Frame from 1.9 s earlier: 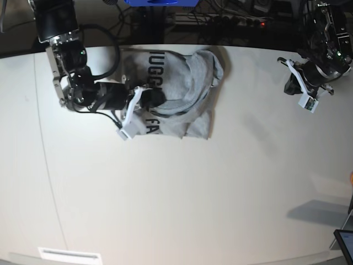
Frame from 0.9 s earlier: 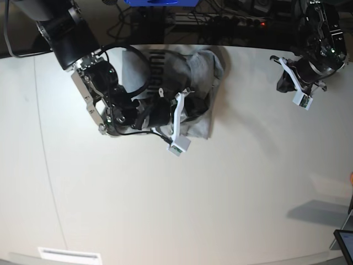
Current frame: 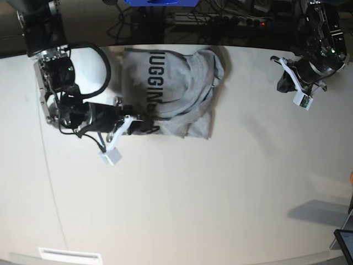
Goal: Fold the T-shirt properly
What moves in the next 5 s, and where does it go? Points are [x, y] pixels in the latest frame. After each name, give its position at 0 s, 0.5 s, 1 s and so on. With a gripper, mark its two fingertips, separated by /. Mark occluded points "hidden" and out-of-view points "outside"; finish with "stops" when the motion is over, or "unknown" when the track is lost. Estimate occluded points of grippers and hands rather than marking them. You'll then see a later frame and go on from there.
robot's right gripper: [153, 126]/[152, 126] [156, 115]/[155, 115] [149, 113]/[149, 113] [148, 112]/[147, 112] [166, 114]/[166, 114] [179, 120]/[179, 120] [199, 111]/[199, 111] [209, 114]/[209, 114] [168, 129]/[167, 129] [188, 115]/[188, 115] [204, 116]/[203, 116]

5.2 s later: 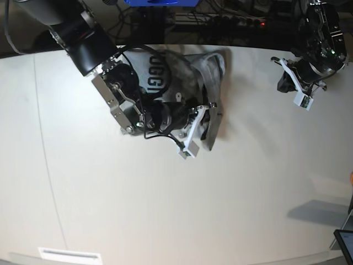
robot's left gripper: [277, 85]/[277, 85] [277, 85]/[277, 85] [313, 82]/[313, 82] [327, 70]/[327, 70] [326, 69]/[326, 69] [303, 70]/[302, 70] [269, 48]/[269, 48] [246, 52]/[246, 52] [238, 49]/[238, 49] [230, 62]/[230, 61] [231, 78]/[231, 78]
robot's right gripper: [208, 115]/[208, 115] [223, 108]/[223, 108] [182, 93]/[182, 93] [196, 77]/[196, 77] [193, 75]/[193, 75] [188, 96]/[188, 96] [139, 132]/[139, 132] [133, 139]/[132, 139] [123, 152]/[122, 152] [121, 137]/[120, 137] [119, 132]/[119, 132]

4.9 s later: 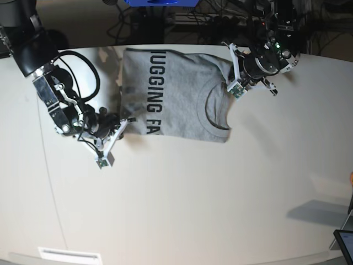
robot's left gripper: [232, 74]/[232, 74] [230, 87]/[230, 86] [255, 55]/[255, 55] [218, 40]/[217, 40] [216, 40]/[216, 39] [215, 39]/[215, 38] [206, 26]/[206, 25] [196, 29]/[196, 29] [211, 39]/[211, 39] [225, 45]/[225, 45] [224, 57]/[224, 57]
robot's right gripper: [119, 134]/[119, 134] [117, 127]/[117, 127] [102, 149]/[102, 149] [122, 152]/[122, 152] [122, 135]/[122, 135] [121, 134]/[121, 135] [120, 137]/[119, 137] [119, 138]/[119, 138] [119, 138]/[119, 138] [119, 137]/[119, 138] [122, 131]/[122, 131]

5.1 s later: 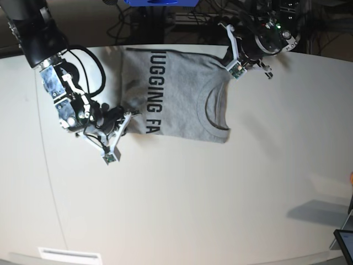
grey T-shirt with black lettering: [175, 94] [173, 103] [171, 112] [168, 121] [165, 128] [164, 127] stops
robot's left gripper: [225, 59]/[225, 59] [232, 83]/[232, 83] [216, 115]/[216, 115] [207, 144]/[207, 144] [188, 158]/[188, 158] [202, 158]/[202, 158] [260, 142]/[260, 142] [277, 105]/[277, 105] [259, 98]/[259, 98] [262, 98]/[262, 98] [259, 101]/[259, 100]
robot's right gripper: [122, 131]/[122, 132] [122, 129]/[121, 129] [123, 124]/[122, 124] [123, 121]/[123, 121] [125, 117]/[125, 117] [127, 111]/[127, 111] [97, 124]/[97, 124] [116, 136]/[116, 136] [150, 95]/[149, 95] [138, 89]/[138, 90] [138, 106]/[137, 107]

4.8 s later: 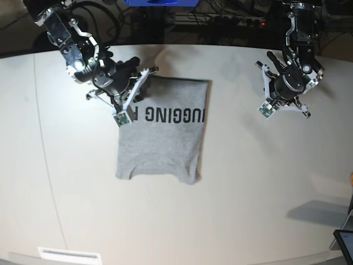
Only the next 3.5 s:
robot's left gripper: [269, 99]/[269, 99] [250, 111]/[250, 111] [250, 76]/[250, 76] [238, 41]/[238, 41] [231, 6]/[231, 6] outside [203, 1]/[203, 1] [203, 7]/[203, 7]
robot's right gripper: [139, 98]/[139, 98] [128, 129]/[127, 129] [99, 92]/[98, 92] [83, 57]/[83, 57] [91, 15]/[91, 15] outside [104, 7]/[104, 8] [101, 15]/[100, 15]

